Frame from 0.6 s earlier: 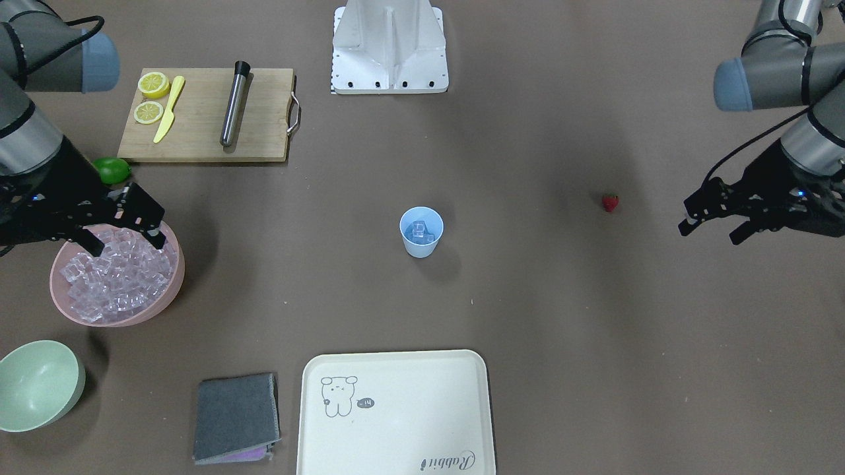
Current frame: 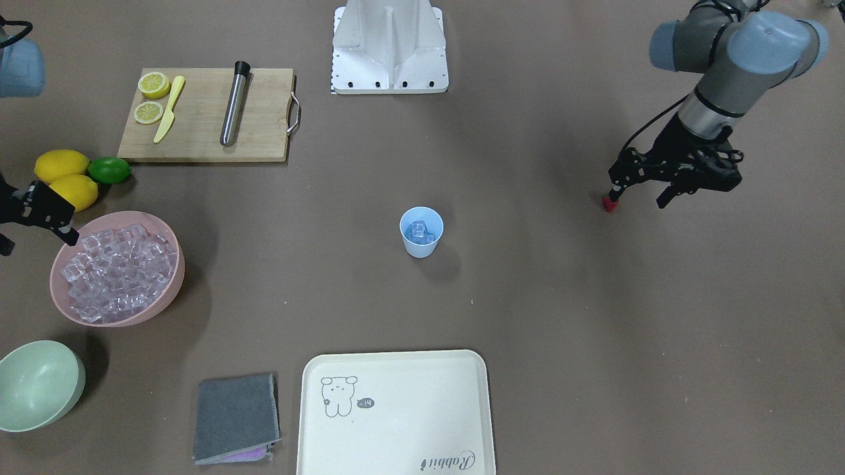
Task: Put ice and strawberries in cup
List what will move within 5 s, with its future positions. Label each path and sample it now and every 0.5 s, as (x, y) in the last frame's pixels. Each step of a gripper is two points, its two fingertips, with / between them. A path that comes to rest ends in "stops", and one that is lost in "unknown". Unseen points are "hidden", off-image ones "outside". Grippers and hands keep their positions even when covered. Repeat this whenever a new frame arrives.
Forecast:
red strawberry: (610, 202) (610, 202) (610, 202) (610, 202) (610, 202) (610, 202) (591, 203) (564, 205) (515, 208) (459, 211) (421, 220)
right gripper: (613, 198)/(661, 206) (605, 197)/(650, 203) (597, 196)/(638, 200) (597, 198)/(631, 201) (600, 201)/(625, 203) (603, 204)/(619, 205) (584, 206)/(599, 207) (558, 207)/(573, 209) (508, 210)/(524, 213) (452, 214)/(469, 216) (411, 218)/(432, 221)

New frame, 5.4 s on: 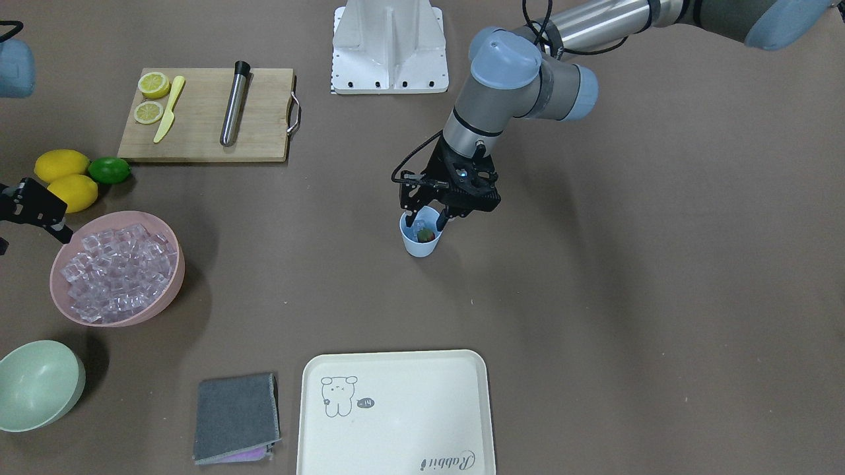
right gripper: (408, 223)/(438, 228) (521, 233)/(561, 238) (635, 243)/(684, 248) (748, 253)/(807, 258) outside outside outside outside outside outside outside

